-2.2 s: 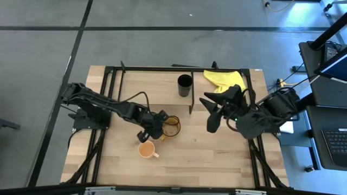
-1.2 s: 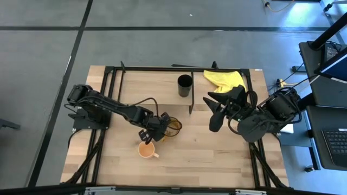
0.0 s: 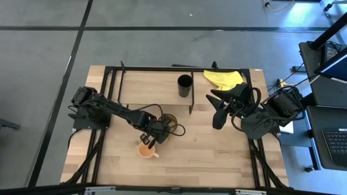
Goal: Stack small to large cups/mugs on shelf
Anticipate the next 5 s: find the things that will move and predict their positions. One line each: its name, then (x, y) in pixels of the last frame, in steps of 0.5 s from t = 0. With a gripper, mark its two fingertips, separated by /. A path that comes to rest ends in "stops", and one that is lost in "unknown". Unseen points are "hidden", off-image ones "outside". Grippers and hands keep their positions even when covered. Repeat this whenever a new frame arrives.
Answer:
amber glass mug: (168, 125) (164, 114) (161, 102) (158, 92) (159, 87) (157, 87) stops
robot's left gripper: (162, 131)/(162, 131) (153, 126)/(153, 126) (155, 101)/(155, 101) (151, 96)/(151, 96) (153, 93)/(153, 94) (151, 93)/(150, 94) (152, 93)/(151, 94) (151, 95)/(150, 97) (151, 91)/(150, 94) (150, 88)/(149, 91) (140, 79)/(140, 82)
robot's right gripper: (207, 96)/(211, 91) (208, 96)/(213, 91) (208, 97)/(212, 93) (208, 104)/(212, 99) (208, 105)/(212, 100) (208, 105)/(212, 100) (208, 105)/(212, 100) (209, 106)/(213, 101) (209, 106)/(213, 101) (208, 106)/(211, 102) (191, 115)/(191, 115)

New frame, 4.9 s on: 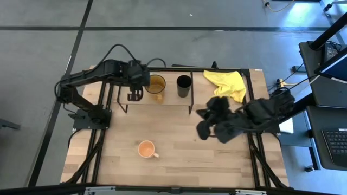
robot's left gripper: (142, 81)/(142, 83) (141, 78)/(142, 80) (143, 74)/(144, 75) (144, 76)/(145, 77) (147, 74)/(148, 76) (147, 75)/(148, 76) (147, 74)/(148, 76) (149, 75)/(149, 77) (152, 76)/(152, 78) stops
robot's right gripper: (197, 112)/(197, 111) (172, 117)/(172, 117) (169, 109)/(169, 109) (166, 105)/(166, 105) (164, 102)/(164, 102) (163, 109)/(163, 109) (168, 101)/(168, 101) (166, 107)/(166, 106) (166, 106)/(166, 106) (166, 99)/(166, 99) (161, 101)/(162, 101)

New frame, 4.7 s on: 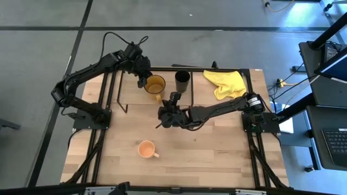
robot's left gripper: (152, 75)/(153, 77) (153, 75)/(154, 77) (157, 75)/(157, 77) (157, 75)/(157, 77) (151, 68)/(151, 70) (150, 80)/(150, 82) (160, 94)/(160, 97) (171, 102)/(171, 104) (180, 101)/(180, 102) stops
robot's right gripper: (163, 101)/(163, 100) (161, 102)/(161, 101) (160, 101)/(160, 101) (160, 100)/(160, 99) (159, 99)/(159, 98) (175, 70)/(176, 69) (199, 57)/(200, 56) (195, 62)/(195, 62) (192, 69)/(192, 69) (187, 71)/(187, 71) (183, 76)/(183, 76)

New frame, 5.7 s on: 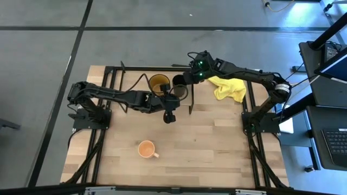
peach ceramic mug: (147, 150) (147, 150) (147, 150) (147, 150) (147, 150) (147, 150) (147, 149) (145, 147) (139, 127) (130, 103) (128, 94)
robot's left gripper: (179, 100)/(179, 101) (179, 101)/(180, 102) (166, 113)/(166, 115) (137, 124)/(137, 128) (133, 138)/(137, 141) (136, 150)/(140, 151) (139, 147)/(143, 149) (142, 144)/(143, 144) (136, 121)/(136, 122) (128, 87)/(128, 87) (129, 83)/(129, 83)
robot's right gripper: (181, 83)/(181, 83) (185, 78)/(185, 77) (196, 60)/(197, 59) (197, 88)/(199, 85) (201, 87)/(205, 83) (201, 87)/(205, 83) (201, 88)/(205, 83) (202, 89)/(206, 84) stops

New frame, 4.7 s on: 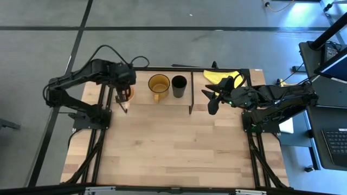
peach ceramic mug: (126, 95) (129, 93) (131, 91) (134, 90) stops
robot's left gripper: (127, 86)/(127, 86) (130, 82)/(130, 82) (134, 83)/(134, 83) (135, 82)/(135, 82) (135, 80)/(135, 82) (134, 74)/(135, 78) (126, 64)/(126, 67) (124, 92)/(122, 95) (115, 100)/(113, 104) (86, 96)/(85, 101) (83, 102)/(81, 106)
robot's right gripper: (202, 91)/(205, 86) (202, 91)/(205, 87) (202, 91)/(206, 87) (203, 91)/(206, 87) (203, 91)/(207, 87) (203, 91)/(207, 87) (222, 66)/(223, 60) (238, 103)/(233, 96) (251, 99)/(247, 92) (271, 102)/(265, 94) (262, 108)/(257, 101)

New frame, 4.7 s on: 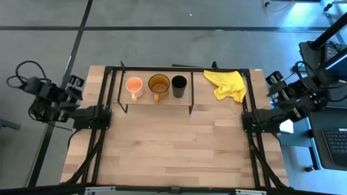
robot's left gripper: (83, 100)/(81, 104) (84, 103)/(81, 107) (103, 113)/(101, 117) (113, 122)/(110, 125) (122, 127)/(119, 130) (129, 130)/(126, 133) (132, 130)/(130, 133) stops
robot's right gripper: (270, 103)/(265, 95) (257, 112)/(251, 105) (243, 118)/(238, 112) (238, 122)/(233, 116) (231, 123)/(227, 117) (229, 129)/(226, 123) (221, 135)/(217, 130) stops

